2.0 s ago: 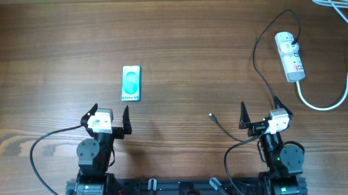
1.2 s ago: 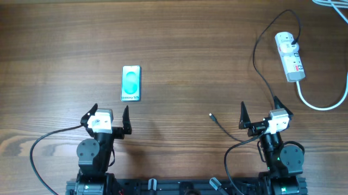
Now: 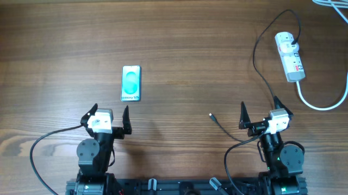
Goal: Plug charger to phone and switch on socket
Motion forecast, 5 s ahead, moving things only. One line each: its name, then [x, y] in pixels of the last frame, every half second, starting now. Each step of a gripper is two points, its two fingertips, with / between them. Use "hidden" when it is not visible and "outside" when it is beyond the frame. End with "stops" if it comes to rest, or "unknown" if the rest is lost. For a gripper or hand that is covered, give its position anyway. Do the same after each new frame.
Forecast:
robot's left gripper: [98, 105]/[126, 107] [98, 105]/[126, 107] [98, 105]/[126, 107] [98, 105]/[126, 107] [98, 105]/[126, 107] [98, 105]/[126, 107] [94, 95]/[125, 99] [74, 78]/[112, 83] [108, 61]/[131, 63] [116, 68]/[119, 67] [106, 81]/[132, 71]

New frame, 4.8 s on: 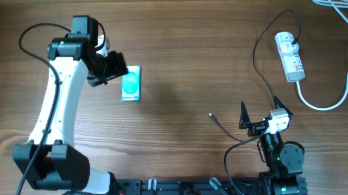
robot's left gripper: [107, 79]/[129, 70] [109, 82]/[133, 71] [112, 87]/[134, 76] [112, 92]/[134, 82] [112, 93]/[134, 82] [113, 96]/[134, 86] [113, 94]/[134, 83] [111, 91]/[132, 81] [110, 93]/[132, 83] [111, 92]/[133, 83] [121, 89]/[143, 82]

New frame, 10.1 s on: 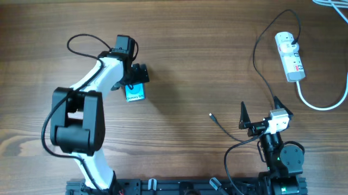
robot's left gripper: [121, 84]/[144, 79] [125, 91]/[142, 86] [126, 91]/[146, 85] [127, 87]/[147, 81] [122, 100]/[143, 95] [123, 88]/[142, 83] [122, 88]/[146, 85] [124, 88]/[143, 86] stops

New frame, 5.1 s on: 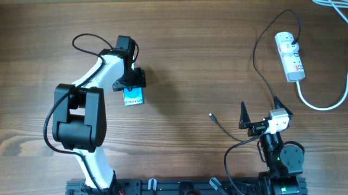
smartphone with blue screen: [133, 88] [133, 88] [133, 88] [134, 89] [135, 89] [135, 89] [135, 89] [138, 90] [143, 91] [145, 92] [148, 93]
robot's left gripper: [125, 88]/[143, 86] [125, 88]/[145, 85] [127, 88]/[142, 86] [128, 90]/[144, 87] [128, 90]/[144, 87] [128, 90]/[144, 87] [128, 89]/[144, 87] [132, 90]/[147, 88] [138, 91]/[152, 88] [139, 93]/[153, 90] [144, 93]/[158, 89]
robot's right gripper: [243, 103]/[273, 97] [243, 103]/[273, 97] [243, 103]/[273, 97] [243, 103]/[273, 97] [243, 103]/[273, 97] [243, 103]/[273, 97] [243, 102]/[273, 97] [237, 105]/[265, 96] [223, 71]/[243, 64] [172, 89]/[184, 86] [153, 101]/[163, 100]

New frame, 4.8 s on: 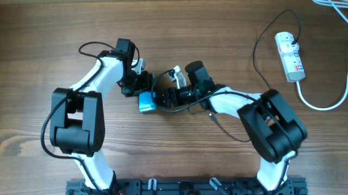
smartphone with blue screen: [146, 93] [151, 92] [154, 90] [157, 87] [151, 73] [150, 66] [149, 62] [148, 61] [149, 64] [152, 72] [155, 81]
robot's left gripper: [141, 94]/[155, 91] [147, 93]/[160, 89] [148, 92]/[162, 88] [141, 89]/[160, 83] [153, 57]/[155, 54] [154, 56]/[154, 54] [153, 55]/[153, 54] [153, 55]/[153, 54] [153, 57]/[153, 57] [144, 73]/[145, 72] [158, 78]/[158, 78]
robot's right gripper: [153, 101]/[164, 99] [152, 99]/[160, 99] [157, 96]/[158, 96] [160, 91]/[160, 91] [156, 78]/[156, 78] [155, 73]/[155, 73] [154, 68]/[154, 68] [153, 67]/[153, 67] [154, 66]/[155, 69] [167, 77]/[170, 80] [200, 86]/[209, 88]

